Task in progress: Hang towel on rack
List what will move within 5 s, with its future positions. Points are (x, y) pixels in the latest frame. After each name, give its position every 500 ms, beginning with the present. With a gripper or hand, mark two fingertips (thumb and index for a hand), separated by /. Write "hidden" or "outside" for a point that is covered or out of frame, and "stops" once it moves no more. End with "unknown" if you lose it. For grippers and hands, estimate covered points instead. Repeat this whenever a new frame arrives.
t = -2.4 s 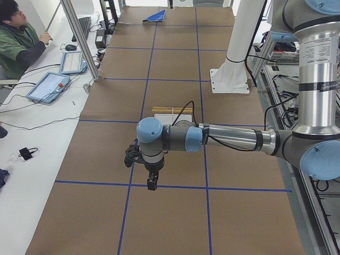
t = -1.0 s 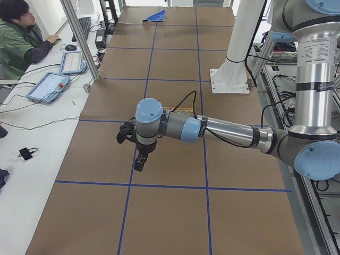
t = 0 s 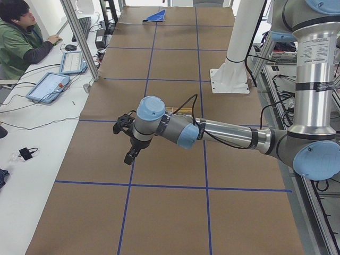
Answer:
blue and grey towel: (156, 17) (156, 17) (156, 17) (156, 17) (156, 17) (156, 17) (156, 17) (156, 17) (155, 17) (153, 16) (149, 16)
green-handled stick: (65, 26) (65, 26) (68, 29) (77, 38) stops
hand on the left: (57, 36)/(62, 39) (57, 35)/(61, 38) (53, 36)/(57, 39) (41, 39)/(42, 43) (37, 38)/(40, 42) (40, 35)/(42, 39) (44, 34)/(47, 38) (53, 42)/(57, 45) stops
hand on the right: outside outside outside (65, 40)/(69, 38) (60, 40)/(64, 38) (52, 39)/(53, 41) (47, 40)/(47, 45) (50, 43)/(50, 47) stops
robot's right gripper: (161, 4)/outside (153, 12)/(150, 7) (154, 15)/(151, 12) (152, 13)/(149, 10) (150, 17)/(147, 13) (149, 20)/(146, 15) (148, 22)/(145, 16) (147, 21)/(146, 18) (147, 19)/(147, 19) (145, 15)/(145, 15) (140, 7)/(140, 7)

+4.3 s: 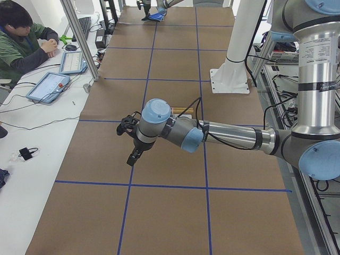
blue and grey towel: (155, 16) (150, 16) (148, 16) (146, 17) (150, 27) (157, 40) (159, 45) hidden hidden hidden hidden
robot's left gripper: (132, 163)/(142, 148) (131, 163)/(142, 148) (131, 161)/(142, 146) (132, 144)/(141, 128) (132, 118)/(136, 102) (135, 90)/(133, 74) (144, 72)/(139, 58) (151, 67)/(145, 54) (158, 63)/(151, 51) (162, 62)/(155, 51) (165, 62)/(157, 51)
robot's right gripper: (146, 18)/(146, 17) (143, 11)/(143, 11) (139, 3)/(139, 3) (143, 5)/(143, 5) (150, 15)/(150, 14) (156, 26)/(156, 26) (160, 36)/(160, 36) (166, 43)/(166, 43) (168, 45)/(167, 45) (167, 44)/(167, 44) (165, 43)/(165, 43)

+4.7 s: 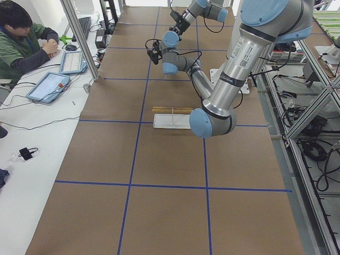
blue and grey towel: hidden hidden (168, 55) (168, 55) (168, 55) (167, 55) (166, 59) (165, 65) (164, 74) (163, 84) (161, 94)
hand on the left: (55, 44)/(58, 47) (55, 44)/(59, 48) (56, 45)/(59, 50) (56, 46)/(60, 50) (56, 46)/(60, 50) (56, 46)/(60, 50) (56, 46)/(60, 50) (54, 44)/(57, 47) (38, 29)/(39, 30) (22, 15)/(21, 13) (15, 7)/(13, 3)
hand on the right: (50, 44)/(50, 48) (49, 46)/(50, 51) (49, 48)/(50, 53) (48, 49)/(50, 54) (48, 49)/(50, 54) (48, 49)/(50, 54) (48, 49)/(50, 54) (48, 49)/(50, 54) (47, 51)/(49, 56) (46, 53)/(49, 57) (46, 55)/(48, 58)
robot's left gripper: (164, 62)/(156, 51) (166, 61)/(158, 50) (162, 57)/(157, 49) (160, 56)/(158, 53) (160, 57)/(158, 53) (160, 57)/(158, 54) (159, 56)/(159, 56) (158, 55)/(158, 55) (158, 55)/(158, 55) (158, 63)/(158, 63) (160, 83)/(160, 83)
robot's right gripper: (166, 44)/(166, 44) (165, 43)/(164, 43) (164, 42)/(164, 42) (165, 42)/(165, 42) (165, 41)/(165, 41) (165, 40)/(165, 39) (166, 40)/(165, 40) (166, 41)/(163, 37) (156, 35)/(154, 29) (144, 27)/(142, 20) (143, 15)/(141, 9)

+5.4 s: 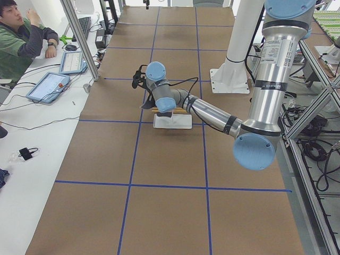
blue and grey towel: (157, 103) (158, 107) (158, 113) stops
hand on the left: (29, 14)/(29, 9) (22, 21)/(22, 16) (14, 24)/(15, 19) (12, 23)/(13, 16) (12, 22)/(13, 16) (12, 22)/(13, 16) (12, 22)/(13, 16) (12, 23)/(14, 16) stops
robot's left gripper: (153, 94)/(153, 94) (154, 110)/(154, 110) (156, 120)/(158, 114) (146, 134)/(153, 120) (131, 164)/(141, 149) (141, 187)/(148, 169) (146, 183)/(152, 165) (146, 183)/(152, 165) (146, 183)/(152, 165) (148, 183)/(154, 165) (150, 184)/(156, 165)
robot's right gripper: (147, 10)/(144, 4) (148, 9)/(145, 3) (148, 8)/(145, 3) (152, 8)/(150, 2) (157, 8)/(155, 3) (158, 9)/(156, 3) (158, 9)/(156, 3) (159, 9)/(157, 3) (161, 9)/(160, 4) stops

